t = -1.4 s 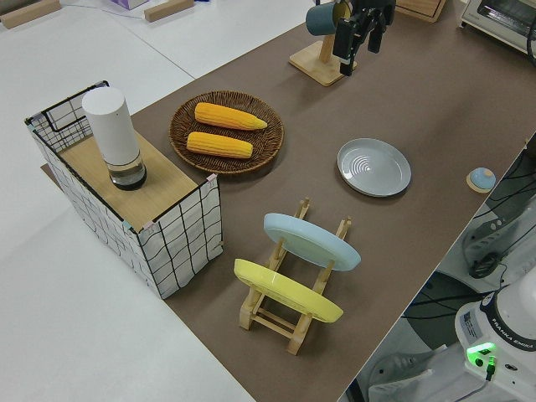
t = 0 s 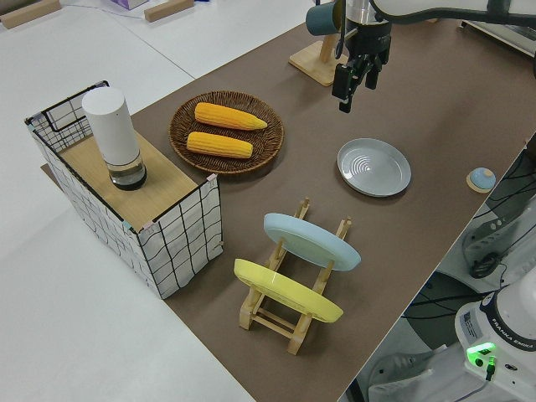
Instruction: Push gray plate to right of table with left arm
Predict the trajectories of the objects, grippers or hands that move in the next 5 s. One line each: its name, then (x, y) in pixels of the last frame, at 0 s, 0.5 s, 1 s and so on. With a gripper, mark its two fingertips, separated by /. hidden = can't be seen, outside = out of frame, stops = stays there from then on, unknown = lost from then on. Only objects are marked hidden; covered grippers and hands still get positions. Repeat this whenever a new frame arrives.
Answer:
gray plate: (374, 168) (374, 168) (374, 168) (374, 168) (374, 168) (374, 168) (374, 168) (373, 161) (372, 153) (372, 145) (385, 135)
black robot gripper: (345, 111)/(370, 88) (344, 130)/(368, 107) (344, 149)/(367, 126) (343, 166)/(365, 143) (342, 175)/(363, 152) (342, 183)/(361, 161) (343, 183)/(356, 170) (348, 179)/(357, 169) (353, 174)/(360, 166) (359, 168)/(363, 162) (375, 155)/(379, 150)

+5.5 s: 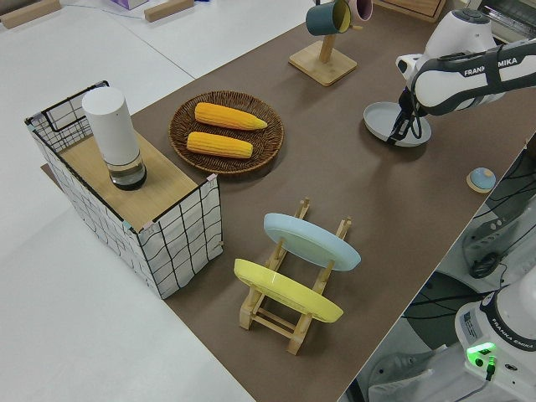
gray plate: (397, 125) (411, 119) (421, 112) (430, 105) (436, 99) (441, 94) (445, 89) stops
black robot gripper: (390, 143)/(394, 138) (406, 138)/(409, 133) (417, 132)/(420, 126) (427, 125)/(430, 120) (434, 120)/(438, 114) (440, 114)/(443, 109) (445, 111)/(447, 104) (446, 113)/(447, 102) (446, 114)/(447, 100) (443, 108)/(444, 93) (438, 98)/(439, 82)

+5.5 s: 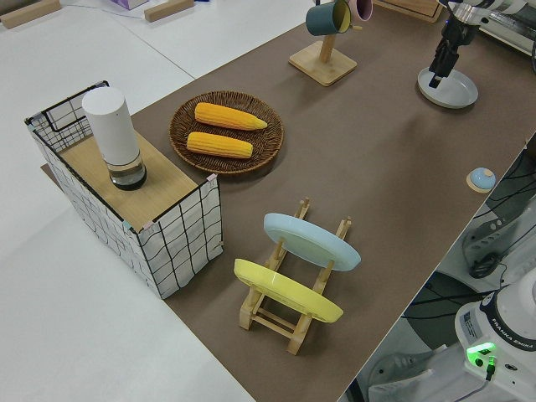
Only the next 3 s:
black robot gripper: (433, 86)/(433, 70) (405, 64)/(409, 47) (371, 61)/(381, 43) (333, 69)/(352, 49) (330, 68)/(351, 47) (336, 66)/(357, 43) (340, 64)/(360, 40)

